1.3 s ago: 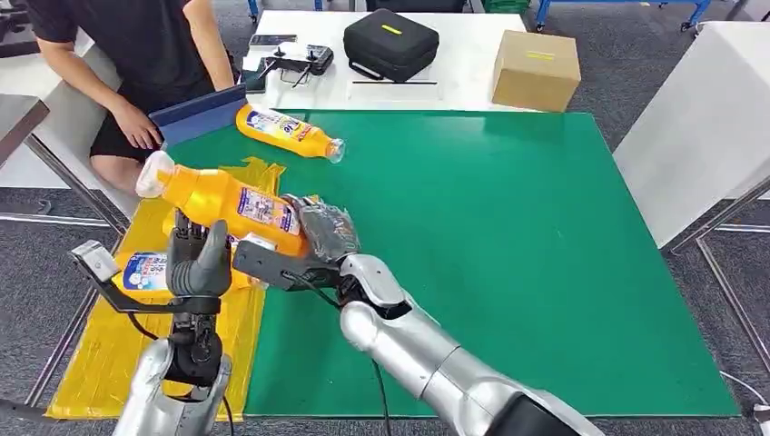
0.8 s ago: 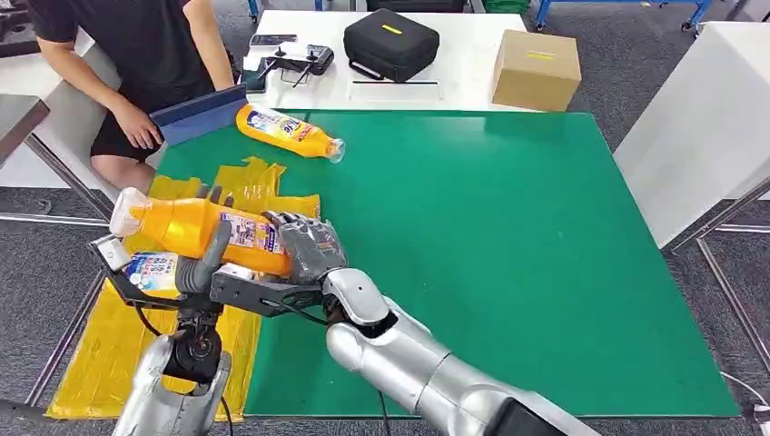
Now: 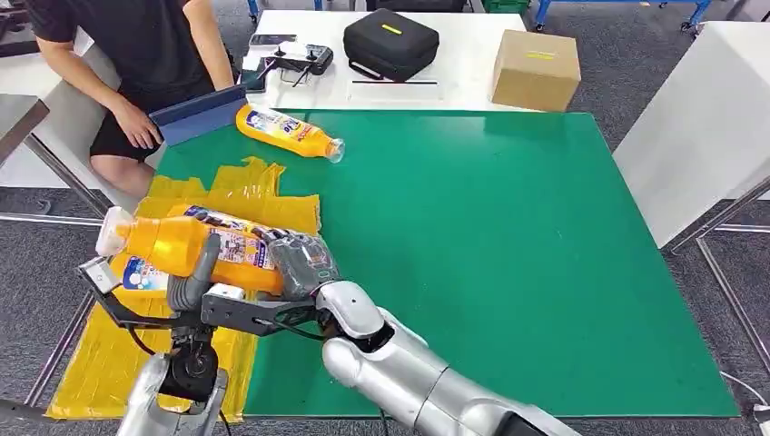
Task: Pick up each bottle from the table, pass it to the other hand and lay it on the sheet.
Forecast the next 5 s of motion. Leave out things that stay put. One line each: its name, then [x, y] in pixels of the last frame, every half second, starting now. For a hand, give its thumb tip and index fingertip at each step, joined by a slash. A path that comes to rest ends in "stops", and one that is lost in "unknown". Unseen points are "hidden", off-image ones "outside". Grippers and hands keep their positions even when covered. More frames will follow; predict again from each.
orange detergent bottle: [196, 251] [182, 258] [129, 285] [99, 311] [124, 299] [108, 292] [129, 282] [158, 302] [187, 318] [203, 320] [203, 334]
left robot hand: [214, 236]/[213, 219] [198, 243]/[194, 229] [113, 272]/[111, 256] [62, 298]/[61, 277] [133, 287]/[123, 260] [141, 290]/[127, 254] [161, 305]/[160, 246] [185, 326]/[190, 268] [206, 338]/[198, 279] [212, 341]/[183, 272] [190, 338]/[179, 269]
right robot hand: [245, 287]/[257, 232] [232, 296]/[243, 237] [194, 348]/[190, 277] [202, 342]/[194, 259] [366, 228]/[387, 142] [514, 226]/[548, 136] [543, 254]/[576, 170] [543, 251]/[574, 170] [544, 246]/[571, 167] [554, 252]/[576, 175] [543, 254]/[558, 179]

